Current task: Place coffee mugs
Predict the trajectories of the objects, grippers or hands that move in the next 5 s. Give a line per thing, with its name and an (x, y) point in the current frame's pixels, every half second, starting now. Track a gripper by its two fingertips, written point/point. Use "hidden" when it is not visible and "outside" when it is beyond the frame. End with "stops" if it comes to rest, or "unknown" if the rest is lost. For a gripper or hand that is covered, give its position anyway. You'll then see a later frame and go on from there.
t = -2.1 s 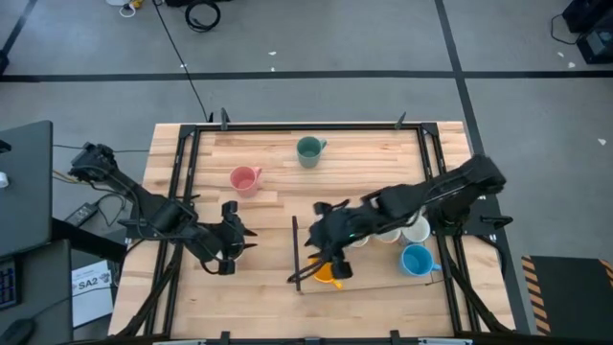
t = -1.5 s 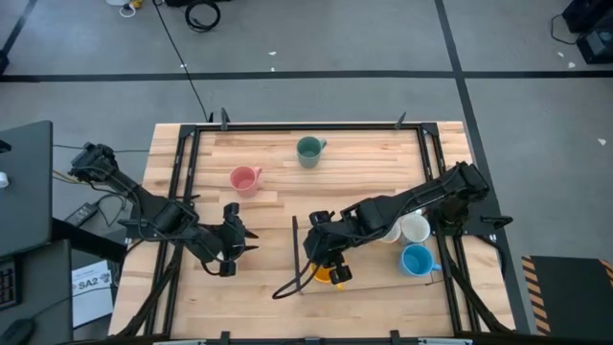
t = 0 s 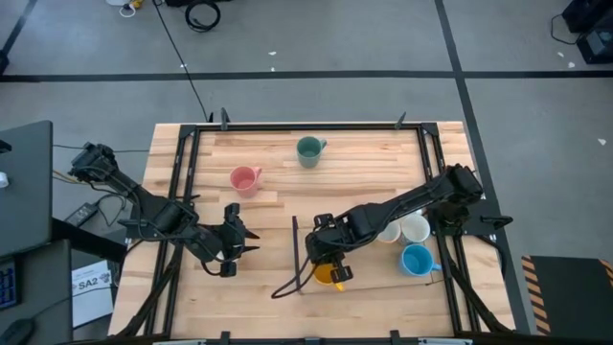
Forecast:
yellow mug: (327, 271) (357, 278) (379, 278) (383, 273) (385, 268) stops
robot's right gripper: (321, 256)/(321, 256) (353, 269)/(352, 268) (371, 266)/(370, 264) (375, 261)/(375, 260) (375, 257)/(374, 255) (375, 254)/(374, 252) (375, 253)/(374, 252) (376, 255)/(373, 250) (377, 255)/(373, 249) (383, 251)/(378, 244) (361, 223)/(358, 216)

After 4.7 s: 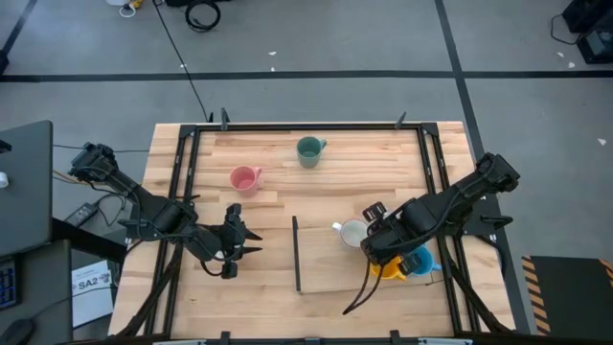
green mug: (309, 151) (309, 151) hidden hidden hidden hidden hidden hidden (326, 158) stops
robot's left gripper: (262, 240)/(262, 248) (264, 236)/(264, 244) (271, 203)/(272, 210) (273, 188)/(275, 195) stops
robot's right gripper: (383, 246)/(379, 240) (340, 200)/(338, 193) (315, 163)/(315, 156) (309, 162)/(309, 156) (310, 159)/(310, 154) (312, 161)/(312, 155) (313, 158)/(313, 158) (319, 161)/(319, 160) (316, 166)/(320, 163) (309, 166)/(314, 161) (303, 139)/(306, 132)

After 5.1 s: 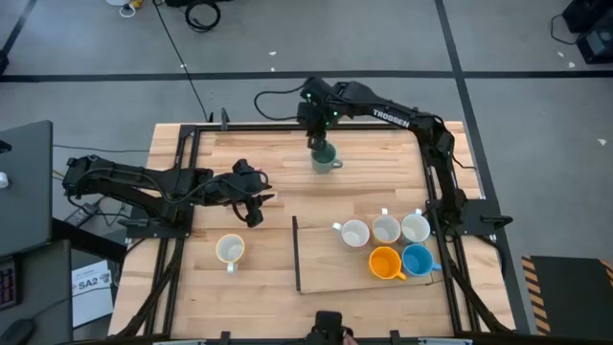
green mug: (325, 158) (325, 158) (325, 158) (325, 158) (324, 160) (324, 169) (324, 188) (332, 230) (341, 261) hidden hidden
robot's right gripper: (306, 136)/(307, 129) (316, 143)/(316, 135) (318, 147)/(318, 140) (319, 152)/(319, 145) (319, 149)/(319, 148) (324, 153)/(323, 153) (321, 165)/(321, 164) (329, 214)/(329, 213) (343, 250)/(343, 248) (345, 258)/(345, 257) (348, 258)/(348, 256)

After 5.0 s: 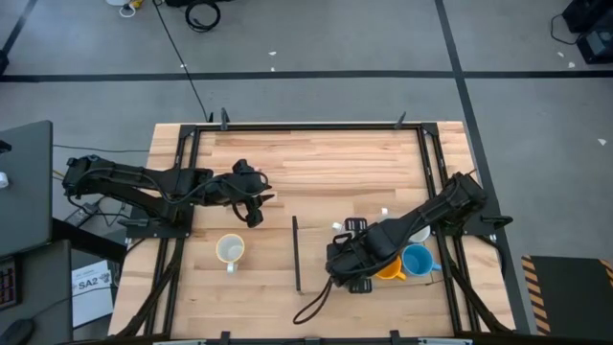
robot's left gripper: (272, 188)/(274, 195) (272, 188)/(274, 195) (272, 188)/(274, 195) (272, 188)/(274, 195) (272, 188)/(274, 195) (272, 188)/(274, 195) (272, 188)/(274, 195) (272, 188)/(274, 195) (266, 226)/(266, 233) (223, 253)/(225, 258) (213, 252)/(219, 254)
robot's right gripper: (348, 258)/(348, 256) (343, 258)/(343, 257) (348, 256)/(348, 255) (350, 256)/(350, 254) (350, 255)/(350, 253) (350, 256)/(350, 252) (350, 257)/(350, 251) (347, 257)/(346, 251) (346, 244)/(345, 238) stops

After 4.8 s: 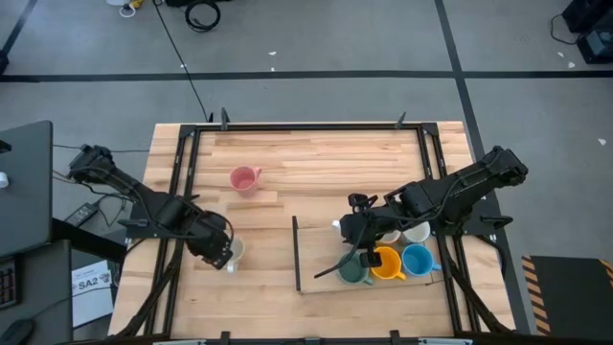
cream mug: (230, 250) (230, 250) (230, 250) (234, 248) (236, 245) (235, 241) (234, 239) (234, 237) (239, 236) stops
robot's left gripper: (212, 258)/(217, 261) (213, 247)/(220, 248) (214, 246)/(221, 248) (221, 242)/(222, 242) (244, 233)/(244, 234) (245, 230)/(244, 231) (244, 231)/(244, 232) (246, 231)/(244, 232) (251, 230)/(248, 232) (260, 232)/(257, 234) (263, 231)/(261, 234)

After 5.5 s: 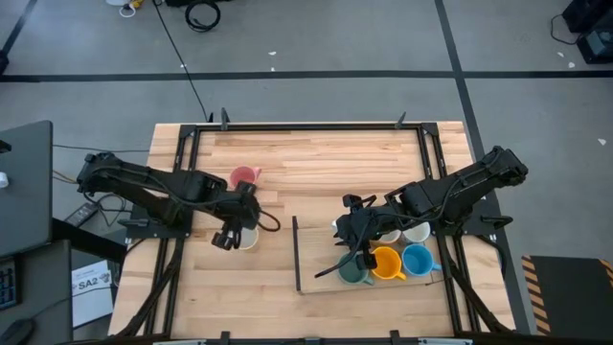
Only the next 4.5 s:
cream mug: (243, 236) (243, 236) (243, 236) (243, 236) (242, 235) (252, 224) (294, 207) (314, 209) (314, 222) (317, 231)
robot's left gripper: (252, 222)/(250, 226) (231, 211)/(232, 217) (239, 216)/(241, 224) (241, 219)/(242, 226) (244, 224)/(244, 225) (255, 215)/(255, 215) (289, 180)/(289, 180) (315, 196)/(315, 196) (314, 212)/(314, 212) (317, 219)/(317, 220)
robot's right gripper: (336, 244)/(335, 238) (336, 244)/(335, 238) (336, 244)/(335, 238) (336, 244)/(334, 238) (336, 244)/(334, 238) (346, 238)/(344, 232) (361, 225)/(359, 218) (374, 219)/(372, 213) stops

